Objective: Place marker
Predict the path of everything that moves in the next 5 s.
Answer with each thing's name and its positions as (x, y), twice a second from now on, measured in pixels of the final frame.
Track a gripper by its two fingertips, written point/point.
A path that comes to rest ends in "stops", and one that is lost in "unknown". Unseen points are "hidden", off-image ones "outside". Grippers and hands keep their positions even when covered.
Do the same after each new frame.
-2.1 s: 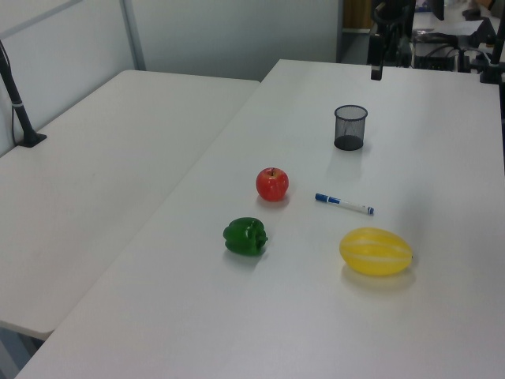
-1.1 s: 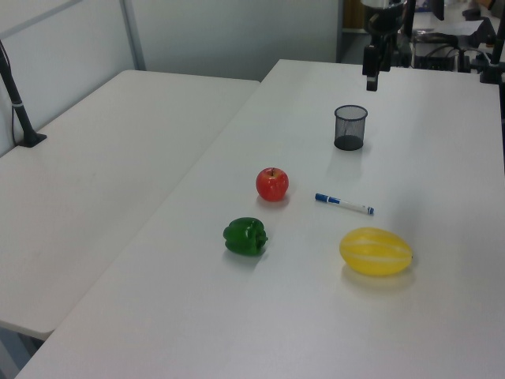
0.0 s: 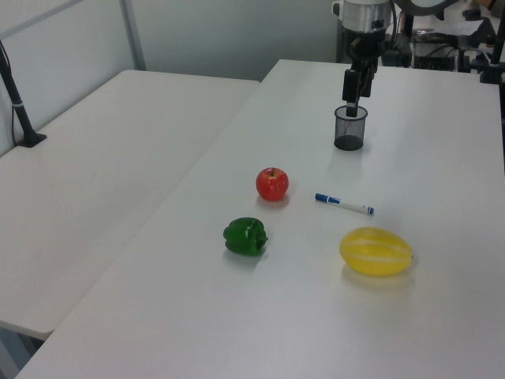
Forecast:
blue and white marker: (344, 204) (344, 204) (344, 204) (344, 204) (344, 204) (344, 204) (344, 204) (346, 202) (348, 196) (356, 162) (368, 110)
gripper: (364, 98)/(351, 115) (352, 117)/(338, 135) (345, 145)/(332, 164) (345, 165)/(332, 184) (339, 178)/(325, 198) (336, 189)/(324, 206) (332, 194)/(325, 204) (330, 197)/(327, 202) (330, 197)/(328, 201) (336, 158)/(333, 162) (351, 106)/(348, 109)

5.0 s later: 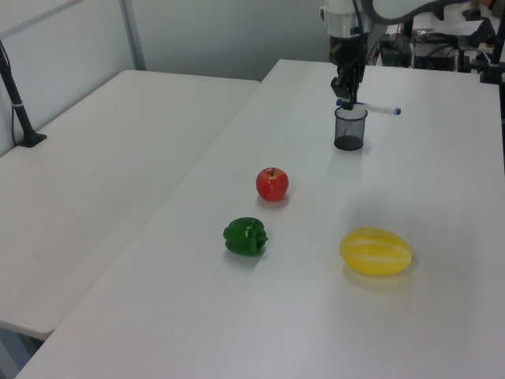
blue and white marker: (368, 107) (368, 104) (368, 101) (371, 76) (358, 72) (348, 77) (343, 92) (341, 101) (342, 107) (346, 120) (346, 122)
gripper: (351, 105)/(348, 108) (350, 103)/(347, 107) (351, 100)/(348, 103) (356, 73)/(353, 76) (344, 66)/(340, 68) (336, 69)/(332, 71) (332, 85)/(329, 88) (330, 92)/(326, 94) (331, 94)/(327, 97) (334, 91)/(324, 99) (337, 87)/(320, 100)

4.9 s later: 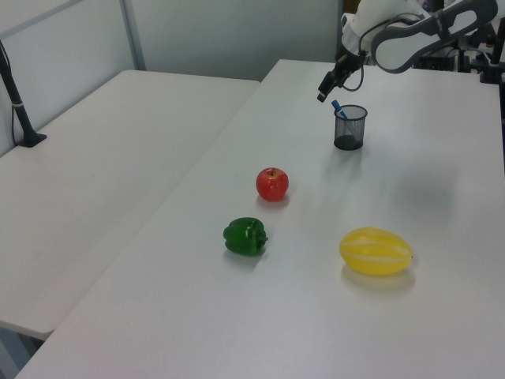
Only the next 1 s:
gripper: (337, 87)/(321, 100) (326, 86)/(310, 100) (342, 83)/(331, 102)

